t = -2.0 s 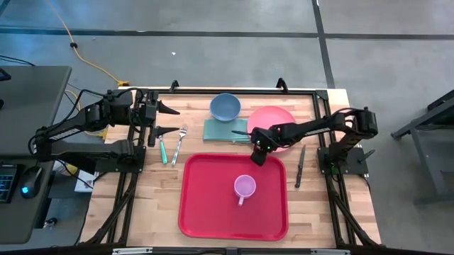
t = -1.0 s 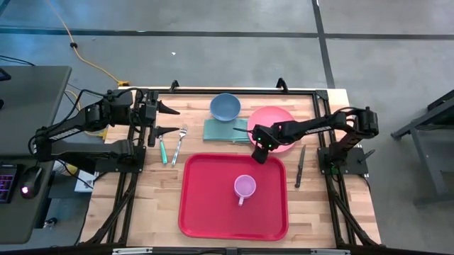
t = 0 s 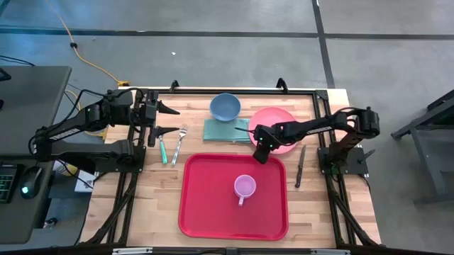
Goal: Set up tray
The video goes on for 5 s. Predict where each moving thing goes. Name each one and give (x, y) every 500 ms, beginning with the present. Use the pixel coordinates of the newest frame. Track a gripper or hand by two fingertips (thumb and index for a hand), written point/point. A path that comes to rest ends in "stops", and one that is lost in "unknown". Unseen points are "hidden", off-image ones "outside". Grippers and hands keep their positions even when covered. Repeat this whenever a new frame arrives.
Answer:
robot's right gripper: (258, 149)/(260, 146) (259, 148)/(259, 148) (256, 142)/(256, 142) (251, 135)/(252, 134) (260, 121)/(266, 116) (279, 112)/(286, 110) (284, 119)/(291, 118) (284, 117)/(291, 117) (284, 118)/(292, 119) (287, 123)/(295, 125) (287, 127)/(296, 129)

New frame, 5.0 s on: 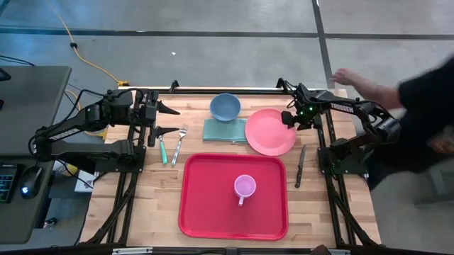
pink plate: (270, 132) (270, 132) (268, 131) (263, 130) (267, 127) (271, 124) (271, 115) (265, 96) (252, 121) (232, 151) (214, 163)
hand on the left: (336, 74)/(330, 79) (320, 74)/(326, 82) (258, 51)/(265, 56) outside outside outside (10, 53)/(16, 49) outside outside outside outside
robot's right gripper: (287, 127)/(296, 129) (285, 132)/(293, 134) (285, 130)/(290, 130) (285, 128)/(285, 128) (286, 125)/(286, 125) (294, 117)/(294, 117) (295, 108)/(295, 108) (292, 92)/(292, 92) (279, 102)/(279, 102) (249, 126)/(249, 126) (224, 135)/(224, 135)

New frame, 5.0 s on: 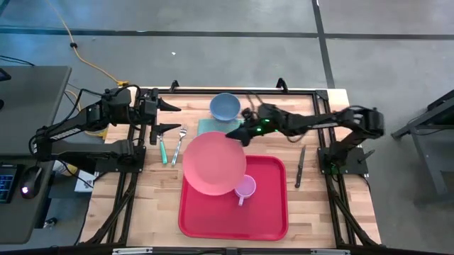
pink plate: (214, 163) (206, 169) (209, 177) (212, 184) (215, 191) stops
lilac mug: (245, 188) (245, 188) (248, 188) (252, 189) stops
robot's right gripper: (224, 135)/(224, 135) (210, 141)/(210, 141) (212, 149)/(212, 149) (221, 161)/(221, 161) (230, 166)/(230, 166) (230, 160)/(230, 160) (252, 163)/(252, 162) (262, 168)/(265, 161) (259, 177)/(264, 170) (255, 181)/(260, 175) (255, 183)/(261, 176)

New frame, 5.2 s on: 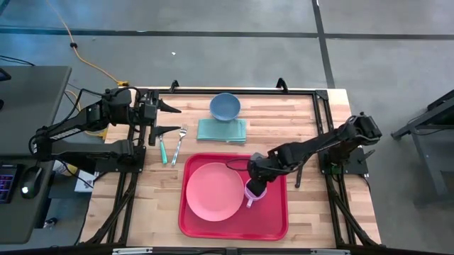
lilac mug: (255, 190) (255, 190) (256, 187) (260, 181) (269, 177) (273, 172) (274, 168) stops
robot's right gripper: (255, 184)/(261, 178) (260, 187)/(265, 183) (259, 180)/(260, 179) (268, 168)/(268, 168) (278, 164)/(278, 164) (276, 168)/(276, 168) (279, 160)/(279, 160) stops

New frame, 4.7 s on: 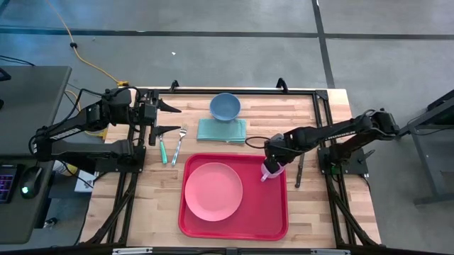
robot's right gripper: (279, 160)/(279, 160) (278, 160)/(278, 160) (277, 162)/(277, 162) (276, 162)/(276, 162) (273, 164)/(278, 160) (273, 165)/(280, 160) (263, 149)/(268, 146) (258, 164)/(261, 160) (256, 200)/(258, 196) (246, 223)/(249, 219) (233, 210)/(237, 208)

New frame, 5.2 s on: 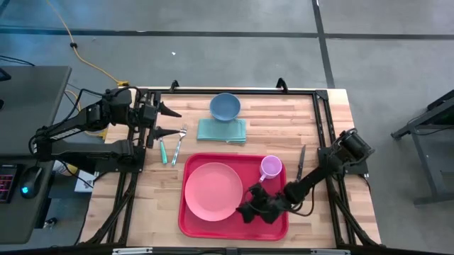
pink plate: (214, 191) (214, 191) (214, 191) (212, 191) (211, 199) (214, 204) (218, 205) stops
robot's right gripper: (235, 211)/(239, 208) (236, 207)/(240, 205) (235, 201)/(239, 199) (236, 200)/(238, 199) (238, 201)/(238, 201) (241, 206)/(241, 206) (257, 195)/(257, 195) (253, 198)/(254, 197) (248, 206)/(255, 203) (246, 208)/(249, 207) (248, 206)/(248, 206)

